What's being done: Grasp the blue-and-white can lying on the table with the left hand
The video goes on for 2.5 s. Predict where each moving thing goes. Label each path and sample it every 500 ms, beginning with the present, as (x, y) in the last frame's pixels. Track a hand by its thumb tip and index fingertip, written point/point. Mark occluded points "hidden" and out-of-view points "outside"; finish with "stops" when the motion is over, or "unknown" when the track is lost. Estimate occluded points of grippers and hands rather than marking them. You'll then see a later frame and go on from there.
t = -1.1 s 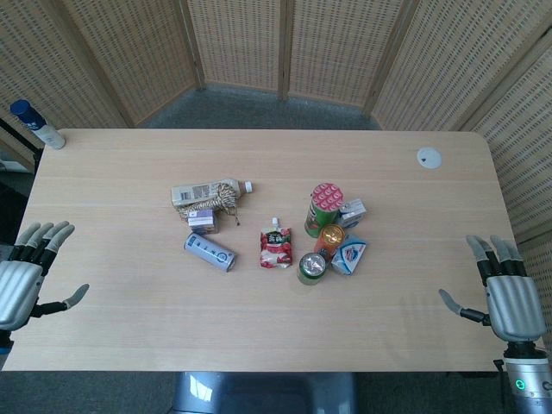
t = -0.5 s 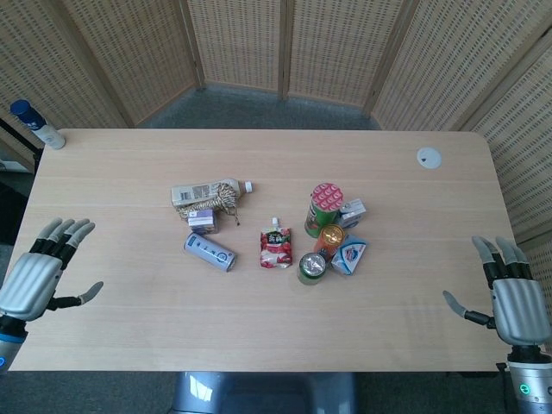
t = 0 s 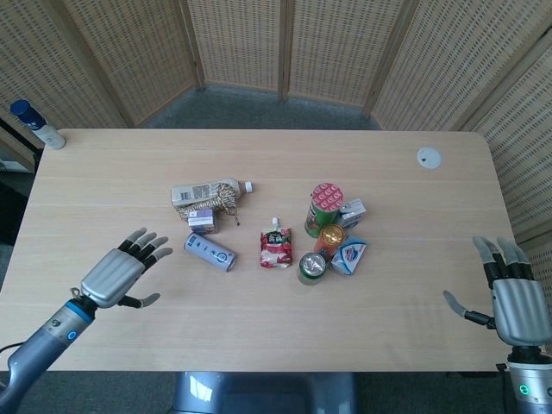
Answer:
blue-and-white can: (210, 252) (210, 252) (210, 252) (204, 258) (194, 266) (191, 264)
left hand: (160, 295)/(172, 250) (190, 286)/(205, 245) (208, 281)/(219, 243) (208, 282)/(218, 250) (200, 280)/(208, 256) (198, 275)/(204, 254)
right hand: (444, 292)/(474, 237) (460, 294)/(495, 242) (467, 295)/(503, 243) stops

